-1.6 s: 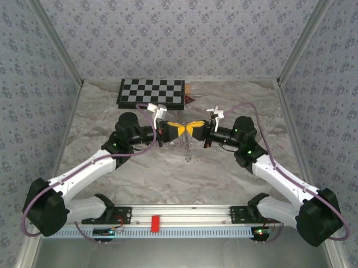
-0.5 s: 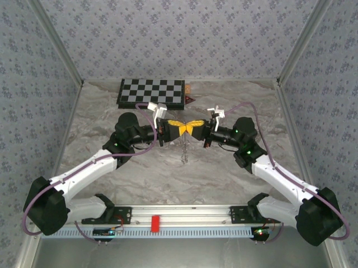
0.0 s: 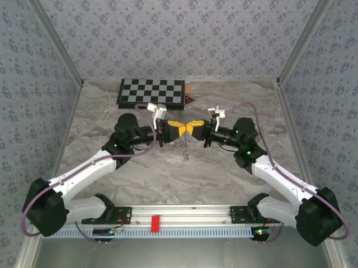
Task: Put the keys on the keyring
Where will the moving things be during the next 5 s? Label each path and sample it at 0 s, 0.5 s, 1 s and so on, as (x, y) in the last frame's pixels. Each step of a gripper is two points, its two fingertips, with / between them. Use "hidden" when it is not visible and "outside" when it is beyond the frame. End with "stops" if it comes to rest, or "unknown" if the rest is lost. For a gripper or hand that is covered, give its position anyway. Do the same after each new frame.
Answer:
metal keyring plate with rings: (185, 141) (186, 142) (186, 143) (182, 142) (173, 137) (151, 135) (139, 141) (137, 142) (137, 142) (145, 144) (164, 149)
key with red tag: hidden hidden hidden hidden hidden hidden (147, 133) (146, 135) (153, 138) (168, 144) (194, 155)
robot's left gripper: (185, 126)/(185, 127) (185, 126)/(185, 127) (185, 128)/(185, 128) (181, 129)/(181, 129) (167, 123)/(167, 123) (143, 122)/(143, 122) (126, 127)/(126, 127) (125, 129)/(126, 129) (127, 129)/(127, 129) (134, 131)/(134, 131) (156, 134)/(156, 134)
robot's right gripper: (187, 126)/(187, 126) (187, 125)/(187, 125) (190, 126)/(193, 122) (198, 124)/(203, 119) (194, 126)/(199, 122) (173, 125)/(177, 123) (148, 126)/(149, 126) (144, 133)/(144, 133) (147, 134)/(147, 134) (167, 142)/(167, 142) (196, 152)/(196, 152)

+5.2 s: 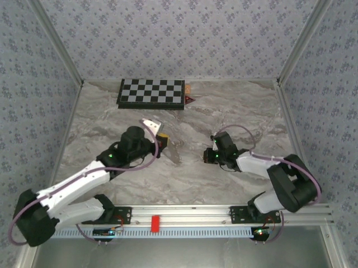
metal keyring plate with rings: (172, 151) (182, 153) (176, 152) stops
robot's left gripper: (167, 137)/(167, 137) (174, 141)/(174, 141) (168, 140)/(168, 140) stops
robot's right gripper: (205, 156)/(205, 156) (208, 151)/(214, 151) (205, 154)/(209, 155) (204, 155)/(207, 156) (204, 156)/(206, 157) (207, 157)/(207, 157) (206, 154)/(206, 154) (206, 165)/(206, 165) (206, 169)/(206, 169) (205, 162)/(209, 161) (207, 169)/(211, 168)

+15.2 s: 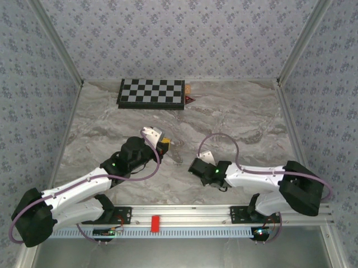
metal keyring plate with rings: (175, 152) (175, 153) (176, 153) (182, 148) (178, 149) (179, 152) (181, 156) stops
key with red tag: (172, 143) (172, 143) hidden hidden hidden hidden (179, 142) (179, 143) stops
key with red tag: hidden hidden (206, 152) (205, 143) (201, 139) (196, 142) (191, 145) (187, 148) (184, 148) stops
robot's left gripper: (169, 140)/(169, 140) (169, 141)/(169, 141) (172, 140)/(172, 140) (178, 133)/(178, 133) (173, 135)/(173, 135) (177, 141)/(177, 141) (178, 143)/(178, 143) (179, 144)/(179, 144) stops
robot's right gripper: (210, 172)/(210, 172) (210, 160)/(210, 160) (209, 147)/(209, 147) (207, 139)/(207, 139) (203, 135)/(203, 135) (196, 137)/(196, 137) (191, 142)/(191, 142) (188, 145)/(188, 145) (184, 145)/(184, 145) stops

